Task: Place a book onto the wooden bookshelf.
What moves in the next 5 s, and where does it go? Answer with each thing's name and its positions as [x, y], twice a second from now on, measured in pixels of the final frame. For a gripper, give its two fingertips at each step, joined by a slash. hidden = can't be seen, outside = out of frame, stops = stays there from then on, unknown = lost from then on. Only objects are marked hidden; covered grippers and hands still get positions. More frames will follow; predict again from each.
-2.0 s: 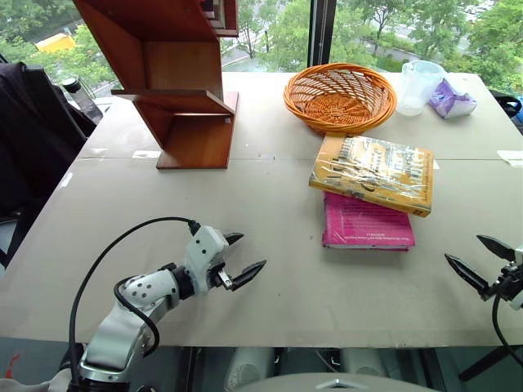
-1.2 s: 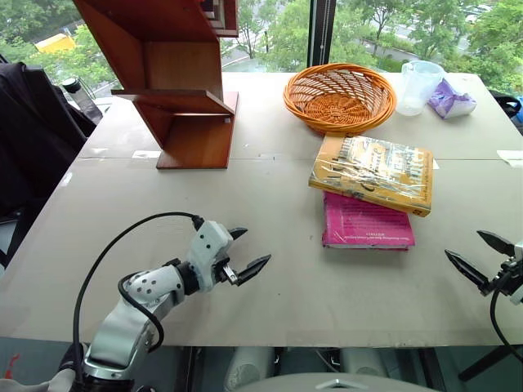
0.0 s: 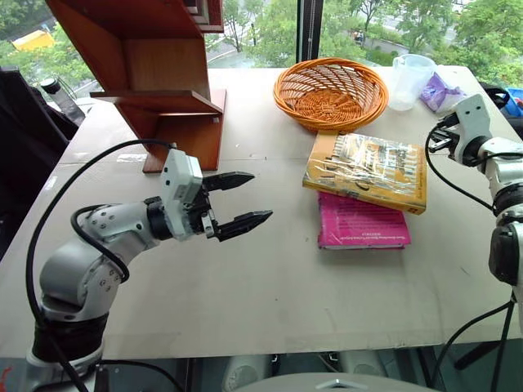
yellow hardcover book: [366, 171] [360, 176] [361, 182] [357, 181] [346, 186] [343, 189] [346, 188] [346, 188] [349, 189] [348, 189] [355, 189]
left gripper: [255, 176]/[273, 212] [252, 189]/[272, 221] [253, 188]/[274, 220] [256, 188]/[275, 222] [255, 193]/[274, 226] [266, 219]/[284, 252] [275, 248]/[297, 256] [316, 225]/[327, 211] [314, 216]/[321, 192] [309, 219]/[314, 206] [320, 226]/[324, 218]
right gripper: [427, 143]/[430, 135] [382, 146]/[383, 142] [382, 145]/[385, 141] [420, 159]/[422, 156] [413, 166]/[416, 163] [425, 173]/[427, 169] [411, 216]/[423, 193] [398, 255]/[412, 222] [399, 251]/[416, 220] stops

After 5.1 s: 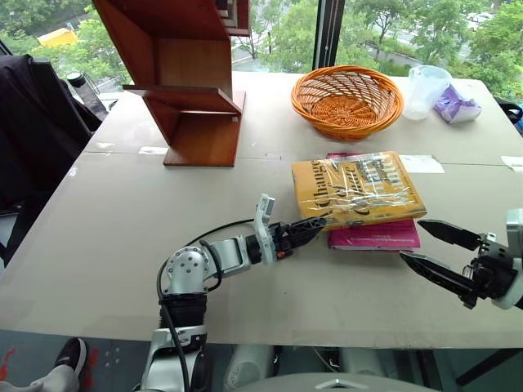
yellow hardcover book: [357, 189] [355, 186] [334, 165] [319, 95] [340, 145] [356, 184] [352, 183] [356, 183] [360, 184] [362, 182] [360, 174]
left gripper: [323, 228]/[327, 220] [322, 225]/[326, 217] [300, 207]/[304, 201] [280, 161]/[286, 159] [298, 186]/[302, 183] [307, 205]/[312, 198] [298, 199]/[304, 187] [303, 197]/[310, 183] [313, 200]/[320, 180] [335, 205]/[345, 187] [326, 193]/[332, 182]
right gripper: [399, 253]/[417, 221] [409, 258]/[427, 222] [404, 255]/[421, 219] [391, 243]/[404, 208] [393, 247]/[411, 214] [396, 251]/[417, 218] [400, 252]/[421, 218] [405, 251]/[425, 216] [408, 252]/[428, 217] stops

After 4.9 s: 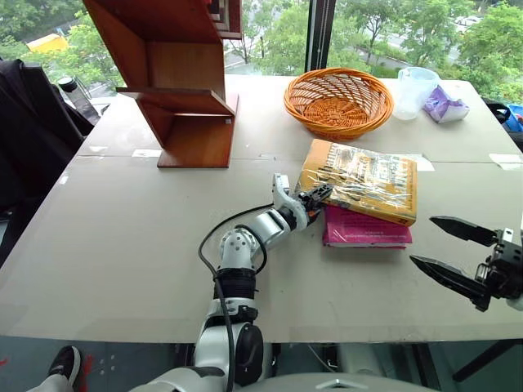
yellow hardcover book: [359, 180] [364, 149] [302, 15] [238, 20] [185, 41] [159, 42] [151, 62] [173, 78] [175, 76] [176, 76] [171, 76]
left gripper: [327, 199]/[333, 187] [323, 169]/[329, 162] [266, 16]/[280, 16] [207, 22]/[209, 10] [147, 38]/[133, 15] [140, 39]/[123, 16] [137, 47]/[117, 23] [107, 41]/[92, 1] [150, 66]/[143, 40] [260, 93]/[267, 92] [268, 77]/[273, 76]
right gripper: [409, 256]/[429, 218] [409, 244]/[430, 206] [440, 145]/[443, 114] [415, 131]/[413, 104] [391, 127]/[391, 100] [395, 129]/[397, 102] [393, 127]/[397, 100] [395, 132]/[399, 104] [401, 135]/[406, 108] [406, 139]/[414, 111] [408, 138]/[417, 110]

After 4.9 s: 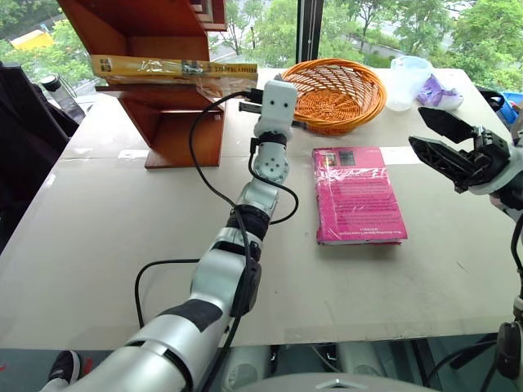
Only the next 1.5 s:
yellow hardcover book: [176, 76] [152, 78] [156, 78] [159, 79]
left gripper: [276, 77]/[281, 76] [235, 76]/[239, 74] [253, 111]/[271, 109] [219, 225]/[244, 243]
right gripper: [409, 137]/[418, 109] [407, 142]/[417, 114] [398, 148]/[409, 119] [401, 241]/[427, 219]

